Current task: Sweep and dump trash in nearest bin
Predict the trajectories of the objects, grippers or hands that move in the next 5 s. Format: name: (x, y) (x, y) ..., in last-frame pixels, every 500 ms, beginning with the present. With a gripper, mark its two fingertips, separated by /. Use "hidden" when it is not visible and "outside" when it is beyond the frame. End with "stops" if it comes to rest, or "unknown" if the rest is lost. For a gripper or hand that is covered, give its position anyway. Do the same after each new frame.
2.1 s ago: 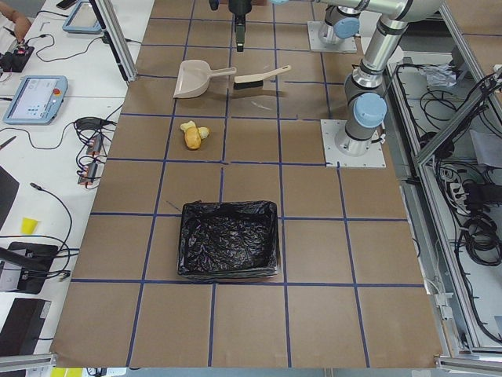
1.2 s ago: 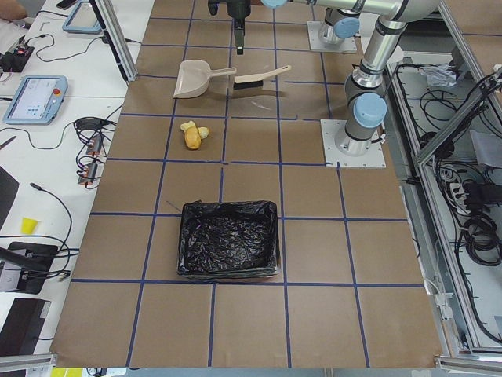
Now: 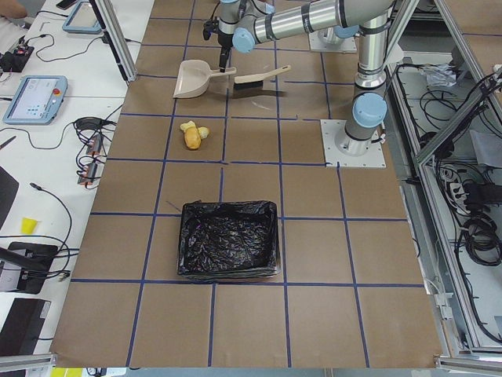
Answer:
beige dustpan: (196, 78) (196, 78) (196, 78) (196, 77) (194, 76) (188, 73) (182, 72) (179, 76) (186, 89) (193, 104) (200, 120)
robot's left gripper: (223, 73)/(226, 60) (224, 80)/(227, 67) (227, 80)/(229, 67) (227, 79)/(229, 70) (227, 77)/(228, 72) (222, 74)/(223, 69) (215, 74)/(217, 69) (214, 81)/(217, 76) (216, 100)/(221, 95) (218, 119)/(224, 114) (220, 141)/(228, 139)
robot's right gripper: outside outside outside outside outside outside (251, 4)/outside (262, 28)/(259, 19) (273, 54)/(270, 44) (278, 65)/(274, 55) (280, 73)/(276, 62)

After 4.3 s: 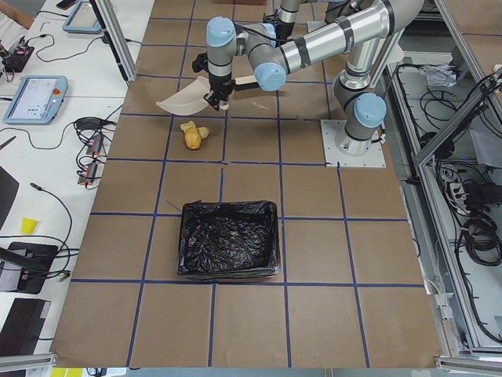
beige dustpan: (191, 97) (197, 114) (203, 130) (210, 146) (210, 152) (208, 156) (204, 159) (202, 160) (202, 157) (201, 153) (201, 149)
hand brush with black bristles: (257, 79) (257, 79) (257, 79) (257, 79) (257, 80) (254, 77) (250, 74) (245, 75) (239, 86) (234, 96) (223, 105)
small yellow bread piece: (187, 126) (187, 126) (187, 126) (187, 126) (187, 126) hidden hidden hidden hidden hidden (180, 119)
robot's left gripper: (217, 110)/(223, 105) (219, 132)/(226, 128) (222, 151)/(230, 148) (221, 171)/(229, 169) (215, 179)/(224, 177) (210, 183)/(219, 181) (204, 189)/(212, 188) (202, 187)/(211, 186) (201, 185)/(210, 184) (201, 181)/(209, 180) (201, 177)/(209, 176)
robot's right gripper: (278, 63)/(274, 52) (279, 69)/(275, 58) (282, 77)/(277, 66) (283, 78)/(277, 68) (281, 76)/(278, 72) (277, 74)/(276, 71) (271, 69)/(271, 65) (269, 72)/(270, 69) (258, 89)/(262, 86) (247, 103)/(251, 100) (241, 114)/(244, 111)

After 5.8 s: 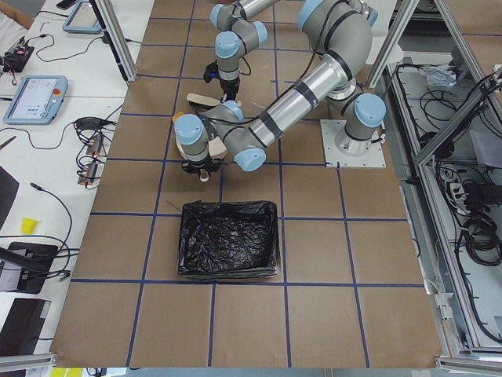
hand brush with black bristles: (209, 103) hidden hidden hidden hidden (222, 105) (235, 88) (248, 73) (250, 72) stops
small yellow bread piece: (180, 119) hidden hidden hidden hidden hidden hidden hidden hidden hidden (187, 149)
robot's right gripper: (229, 108)/(232, 103) (222, 103)/(224, 99) (219, 108)/(220, 103) (231, 119)/(231, 115) (239, 125)/(238, 121) (238, 108)/(237, 104) (256, 76)/(255, 72) (277, 60)/(276, 57) (277, 60)/(276, 58) (277, 64)/(276, 62) (277, 68)/(277, 65)

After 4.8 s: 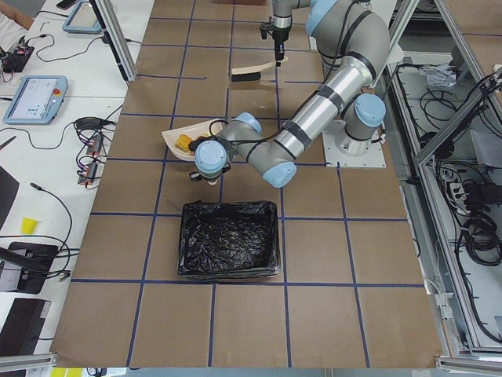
beige dustpan: (195, 144) (204, 163) (213, 182) (223, 203) (235, 228) (247, 253) (248, 255) (249, 257) (250, 259) (252, 261) (236, 224)
orange-brown potato: (203, 141) (214, 162) (224, 183) (235, 204) (247, 226) (260, 247) (256, 243) (252, 238) (250, 235) (251, 238) (251, 240)
small yellow bread piece: (184, 142) (194, 164) (203, 186) (213, 208) (225, 228) (237, 248) (235, 240) (233, 232) (232, 225) stops
pale yellow food chunk: hidden hidden hidden (242, 191) (253, 213) (263, 235) (263, 233) (263, 231) (263, 228) (259, 225) (259, 225)
robot's left gripper: (207, 177)/(215, 174) (218, 189)/(226, 185) (238, 209)/(246, 203) (265, 237)/(272, 230) (282, 265)/(289, 257) (291, 280)/(298, 271) (289, 279)/(297, 271) (287, 273)/(295, 265) (287, 268)/(296, 261) (288, 269)/(297, 262) (271, 244)/(281, 238)
robot's right gripper: (277, 67)/(276, 64) (278, 69)/(278, 66) (279, 72)/(279, 70) (279, 75)/(278, 69) (269, 62)/(268, 53) (255, 31)/(255, 21) outside outside outside outside outside

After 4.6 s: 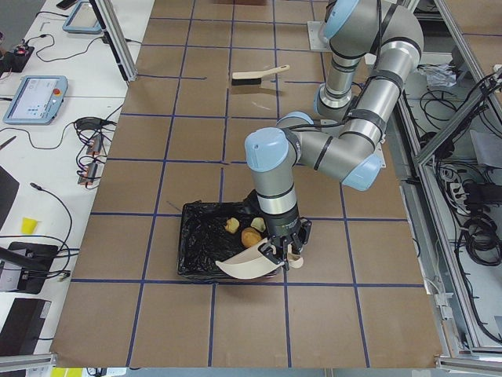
beige dustpan: (252, 262) (233, 218) (214, 175) (203, 140) (200, 111) (199, 93) (198, 79) (198, 76) stops
robot's left gripper: (287, 268)/(297, 261) (268, 238)/(278, 233) (249, 193)/(259, 188) (229, 148)/(237, 145) (225, 117)/(233, 113) (227, 92)/(233, 88) (227, 78)/(231, 74) (223, 73)/(226, 68) (227, 67)/(228, 63) stops

